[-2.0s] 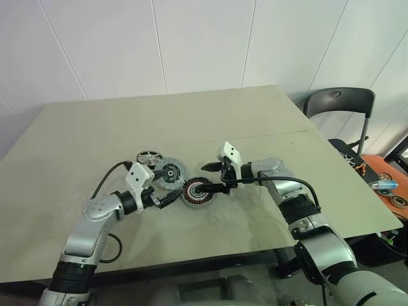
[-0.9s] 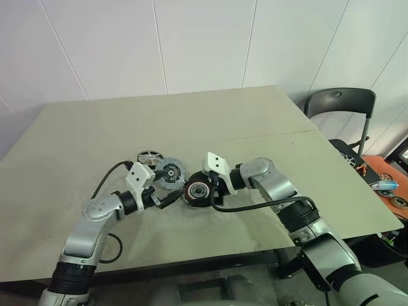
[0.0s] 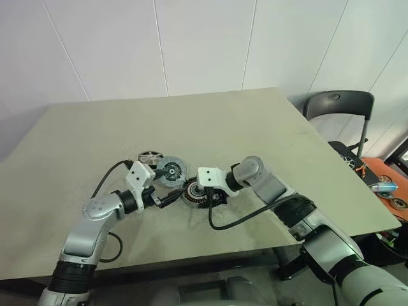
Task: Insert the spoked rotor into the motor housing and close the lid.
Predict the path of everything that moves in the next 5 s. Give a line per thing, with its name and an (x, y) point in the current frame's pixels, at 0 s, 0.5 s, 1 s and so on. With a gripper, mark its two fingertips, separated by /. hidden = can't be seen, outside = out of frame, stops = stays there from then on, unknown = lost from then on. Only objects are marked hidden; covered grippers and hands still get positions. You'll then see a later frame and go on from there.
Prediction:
round grey lid with circuit board: (171, 171) (178, 165) (190, 161) (189, 162) (187, 163) (188, 163) stops
left gripper: (184, 189)/(167, 171) (184, 189)/(168, 170) (184, 189)/(168, 171) (175, 186)/(158, 175) (167, 184)/(147, 178) (163, 178)/(143, 180) (165, 180)/(145, 182) (158, 182)/(141, 184) (155, 183)/(143, 185) (155, 183)/(147, 184) (167, 179)/(162, 178)
right gripper: (197, 206)/(193, 182) (198, 204)/(194, 182) (201, 200)/(200, 179) (196, 190)/(198, 171) (192, 181)/(197, 163) (194, 173)/(202, 156) (196, 172)/(205, 154) (198, 173)/(207, 157) (198, 172)/(209, 157) (199, 171)/(210, 156) (202, 170)/(212, 154)

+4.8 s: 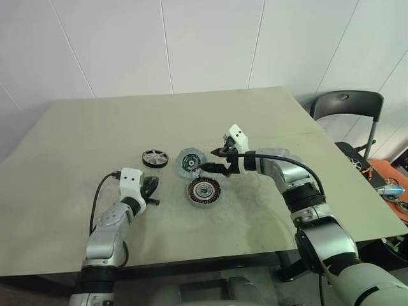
left gripper: (158, 177)/(152, 177) (181, 182)/(176, 179) (203, 186)/(199, 181) (207, 185)/(200, 177) (203, 180)/(191, 169) (191, 176)/(178, 165) (184, 177)/(171, 166) (186, 176)/(171, 166) (186, 177)/(172, 167) (187, 179)/(172, 170) (187, 182)/(173, 171)
right gripper: (199, 166)/(210, 152) (206, 174)/(214, 159) (213, 183)/(218, 166) (209, 183)/(217, 166) (204, 180)/(214, 164) (189, 179)/(195, 170) (184, 178)/(187, 174) (191, 183)/(193, 180) (192, 188)/(194, 184) (188, 191)/(190, 186) (194, 191)/(196, 185)

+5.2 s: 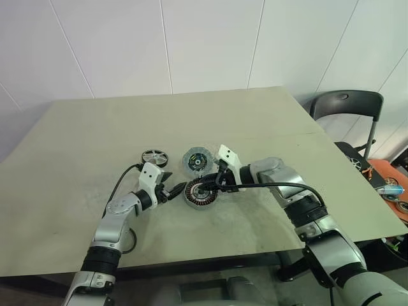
left gripper: (187, 182)/(173, 172) (188, 182)/(174, 172) (189, 183)/(174, 173) (189, 183)/(174, 173) (190, 183)/(175, 172) (192, 182)/(177, 171) (196, 180)/(182, 170) (198, 183)/(182, 172) (198, 182)/(182, 172) (193, 185)/(179, 172) (190, 184)/(177, 172)
right gripper: (198, 187)/(200, 180) (190, 185)/(193, 180) (194, 194)/(196, 187) (196, 196)/(199, 189) (196, 194)/(199, 188) (196, 193)/(198, 187) (198, 196)/(200, 189) (200, 194)/(202, 188) (201, 194)/(203, 189) (193, 200)/(195, 193) (197, 195)/(199, 188)

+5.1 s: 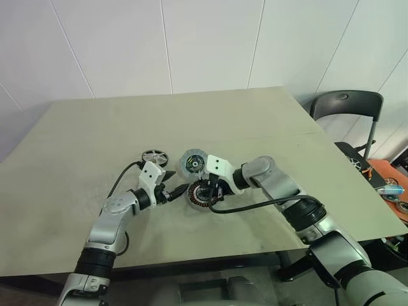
right gripper: (198, 194)/(200, 187) (199, 191)/(199, 184) (197, 189)/(196, 182) (196, 189)/(196, 182) (195, 189)/(195, 182) (196, 189)/(197, 183) (198, 192)/(200, 187) (198, 193)/(200, 189) (195, 180)/(197, 177) (196, 192)/(198, 189) (194, 189)/(196, 186)

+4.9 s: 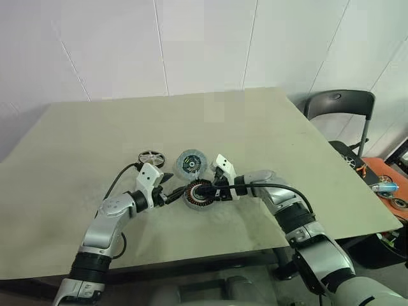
motor housing with copper coils: (200, 194) (200, 195) (201, 195) (200, 195) (201, 194) (203, 194) (210, 189) (210, 193) stops
round grey lid with circuit board: (191, 164) (191, 164) (192, 164) (191, 164) (192, 164) (194, 164) (184, 170) stops
left gripper: (187, 186)/(174, 174) (178, 170)/(163, 162) (170, 177)/(154, 174) (179, 177)/(164, 169) (175, 181)/(161, 170) (178, 178)/(164, 166) (178, 178)/(164, 167) (179, 180)/(165, 168) (180, 178)/(165, 167) (171, 169)/(155, 166) (159, 163)/(147, 167)
right gripper: (194, 192)/(196, 188) (194, 178)/(196, 175) (202, 177)/(204, 174) (198, 189)/(200, 186) (194, 191)/(196, 188) (198, 191)/(200, 188) (212, 183)/(214, 179) (210, 185)/(211, 182) (206, 189)/(207, 185) (208, 183)/(210, 180) (212, 179)/(213, 176)

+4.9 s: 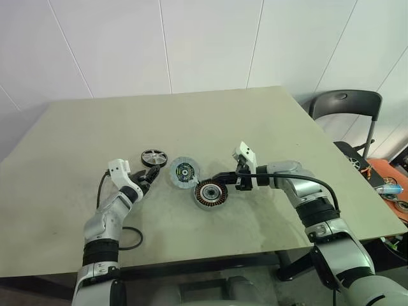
spoked rotor: (154, 159) (155, 157) (173, 148) (190, 139) (206, 142) (209, 160) (213, 179) (215, 184) (209, 187) (212, 196) (212, 196)
round grey lid with circuit board: (185, 172) (186, 172) (184, 172) (183, 173) (182, 173) (184, 172) (186, 172) (187, 171) (187, 174) (194, 168) (196, 168)
left gripper: (159, 165)/(146, 170) (158, 153)/(153, 155) (172, 145)/(167, 147) (186, 138)/(182, 139) (200, 142)/(195, 142) (204, 159)/(200, 158) (208, 177)/(204, 175) (211, 182)/(207, 179) (211, 182)/(208, 177) (219, 175)/(203, 163) (204, 164)/(185, 149)
right gripper: (212, 179)/(214, 177) (211, 178)/(213, 176) (222, 183)/(223, 180) (233, 187)/(234, 184) (242, 191)/(243, 188) (241, 190)/(241, 187) (239, 189)/(240, 186) (238, 188)/(239, 185) (238, 187)/(239, 185) (238, 186)/(238, 184) (226, 190)/(227, 187)

